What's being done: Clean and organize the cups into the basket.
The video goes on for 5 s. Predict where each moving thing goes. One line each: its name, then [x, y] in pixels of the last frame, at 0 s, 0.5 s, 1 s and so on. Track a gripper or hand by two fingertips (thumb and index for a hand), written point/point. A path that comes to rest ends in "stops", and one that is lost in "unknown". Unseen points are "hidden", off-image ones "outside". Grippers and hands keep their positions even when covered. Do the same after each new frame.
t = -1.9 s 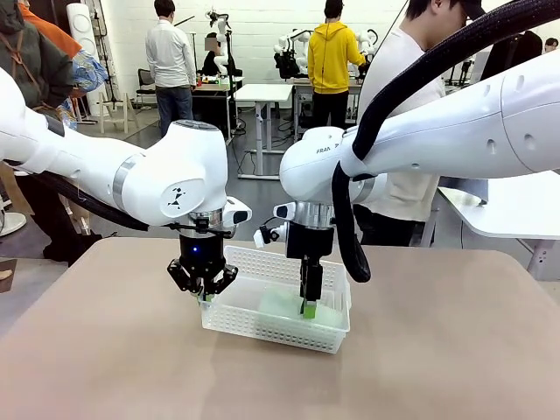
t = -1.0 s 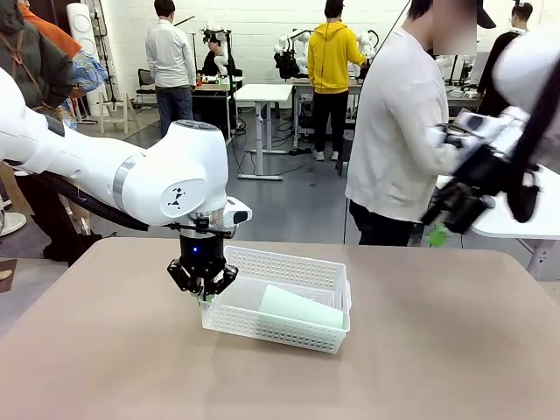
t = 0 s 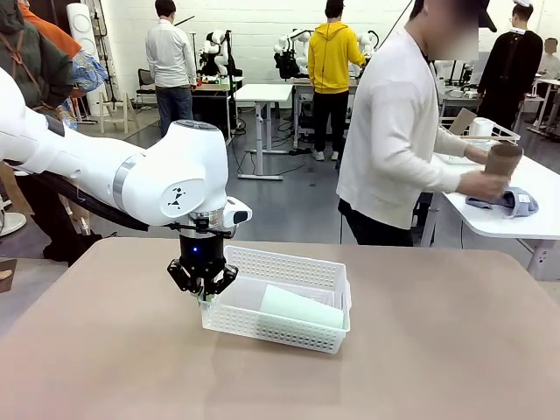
brown cup: [501, 168] [456, 270] [454, 308] [454, 309] [454, 309] [454, 309] [454, 309] [454, 309] [454, 309] [452, 307] [449, 306]
blue cloth: [501, 199] [501, 199] [501, 199] [501, 199] [494, 179] [483, 132] [485, 105] [491, 104] [496, 109] [493, 129] [488, 152]
hand on the left: [488, 158]/[502, 164] [483, 179]/[496, 182] [483, 180]/[497, 183] [481, 175]/[494, 178] [481, 145]/[490, 148] [487, 111]/[492, 113] outside outside [479, 99]/[487, 101] [475, 106]/[483, 108] [469, 114]/[477, 118]
hand on the right: [499, 176]/[509, 181] [441, 257]/[445, 282] [436, 285]/[426, 317] [464, 239]/[458, 261] [504, 158]/[513, 163] [499, 128]/[507, 134] outside outside [493, 113]/[501, 116] [490, 121]/[497, 124] [486, 130]/[493, 134]
robot's right gripper: outside outside outside outside outside [528, 314]/[555, 351] [504, 327]/[530, 364] [491, 332]/[514, 368] [472, 319]/[488, 352] [453, 314]/[466, 344] [438, 308]/[449, 337]

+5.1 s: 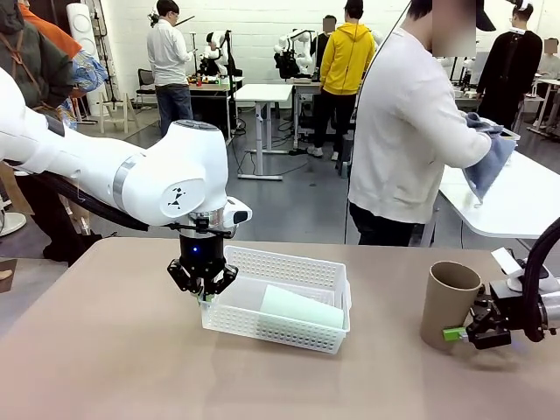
brown cup: [449, 305] [452, 293] [455, 280] [470, 230] [484, 183] [409, 186] [345, 227] [308, 267] [304, 273] [302, 277] [299, 283]
blue cloth: [487, 157] [483, 157] [478, 157] hidden hidden hidden hidden [475, 152] hidden hidden hidden
robot's right gripper: [435, 306]/[445, 335] [425, 319]/[427, 326] [434, 295]/[440, 315] [458, 210]/[465, 225] [459, 204]/[466, 219] [427, 205]/[434, 222] [328, 250]/[331, 268] [322, 280]/[325, 296] [318, 280]/[322, 296] [314, 283]/[317, 303] [310, 282]/[314, 303]

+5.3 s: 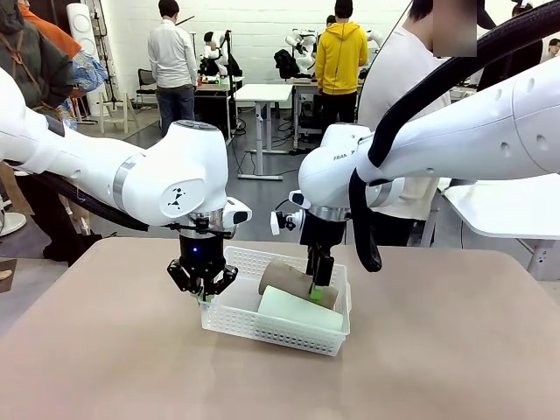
brown cup: hidden hidden hidden hidden hidden [506, 124] [506, 126] [507, 125] hidden [485, 151] [481, 157]
blue cloth: [464, 162] [476, 168] [470, 166] [465, 164] [474, 160] [486, 151] [492, 143] [492, 143] [491, 150] [491, 193] [492, 202]
hand on the left: outside outside outside outside outside outside outside outside outside [478, 143]/[481, 138] [488, 149]/[499, 147]
hand on the right: outside outside outside outside outside [493, 139]/[501, 145] [493, 138]/[504, 145] [495, 140]/[506, 146] [493, 144]/[502, 148] [507, 190]/[502, 202] [486, 170]/[492, 177]
robot's right gripper: [310, 276]/[314, 297] [308, 266]/[312, 287] [308, 270]/[312, 291] [308, 270]/[312, 291] [317, 230]/[315, 250] [434, 186]/[430, 201] [533, 251]/[558, 274] [549, 261]/outside stops

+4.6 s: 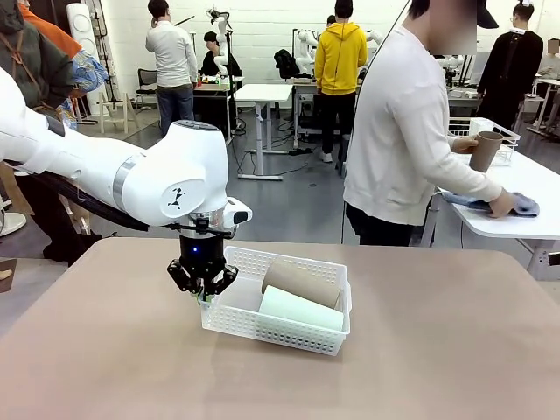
brown cup: [485, 151] [479, 158] [455, 285] [458, 291] [461, 297] [463, 302] [463, 302] [463, 302] [462, 302] [459, 304] [457, 304]
blue cloth: [491, 203] [492, 202] [492, 202] [492, 202] [492, 202] [493, 198] [493, 179] [494, 159] [495, 155] [496, 176] [495, 193]
hand on the left: [478, 143]/[481, 138] [490, 150]/[504, 149] [508, 180]/[522, 181] [496, 182]/[508, 183] [483, 185]/[494, 185] [475, 180]/[484, 180] [484, 147]/[492, 146] [493, 114]/[501, 112] [499, 94]/[506, 92] outside outside
hand on the right: [510, 201]/[502, 215] [479, 163]/[489, 167] [436, 270]/[437, 300] [445, 239]/[447, 261] [454, 208]/[457, 222] [468, 177]/[471, 185] [498, 148]/[504, 154] [529, 119]/[537, 123] [538, 119]/[547, 124] [517, 164]/[524, 173] [500, 197]/[505, 208]
robot's right gripper: [552, 262]/outside [552, 262]/outside [552, 262]/outside [552, 262]/outside [549, 267]/outside [528, 299]/[549, 322] [507, 304]/[525, 327] [485, 294]/[502, 322] [471, 302]/[490, 331] [458, 308]/[477, 337] [444, 307]/[464, 336]

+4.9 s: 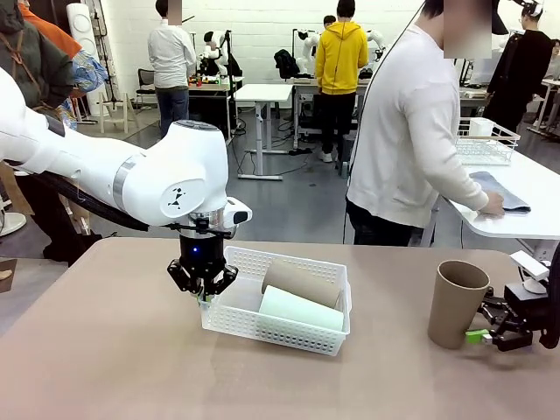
brown cup: [457, 304] [457, 304] [456, 301] [467, 257] [477, 213] [462, 198] [407, 224] [352, 251] [314, 270] [302, 277] [309, 280]
blue cloth: [497, 192] [488, 196] [485, 192] hidden hidden hidden hidden hidden [488, 190] stops
hand on the left: outside outside [452, 176]/[458, 171] outside outside outside outside outside [465, 174]/[473, 172] stops
hand on the right: [500, 200]/[505, 212] [502, 183]/[506, 192] [482, 178]/[490, 178] outside outside outside outside outside [512, 211]/[526, 220] [515, 213]/[529, 223] [515, 213]/[529, 223]
robot's right gripper: [447, 308]/[467, 337] [431, 308]/[446, 330] [430, 307]/[445, 329] [451, 243]/[463, 257] [458, 204]/[468, 212] [458, 204]/[468, 212] [371, 210]/[380, 222] [327, 272]/[333, 284] [320, 285]/[325, 297] [309, 285]/[314, 301] [306, 279]/[312, 296]

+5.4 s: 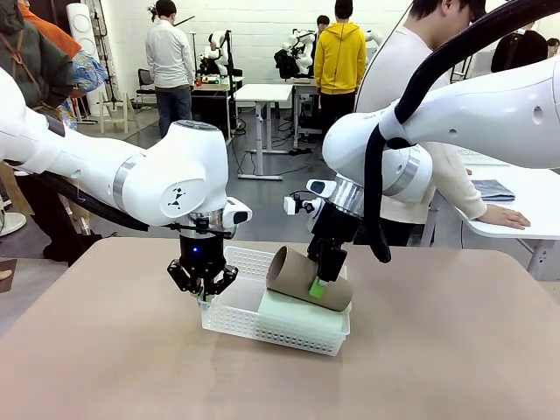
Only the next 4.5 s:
robot's right gripper: [306, 279]/[313, 295] [306, 279]/[313, 295] [306, 279]/[313, 295] [316, 246]/[319, 265] [372, 193]/[374, 211] [454, 202]/[476, 223] [467, 230]/[490, 252] [468, 230]/[493, 251] [522, 227]/[548, 249] outside

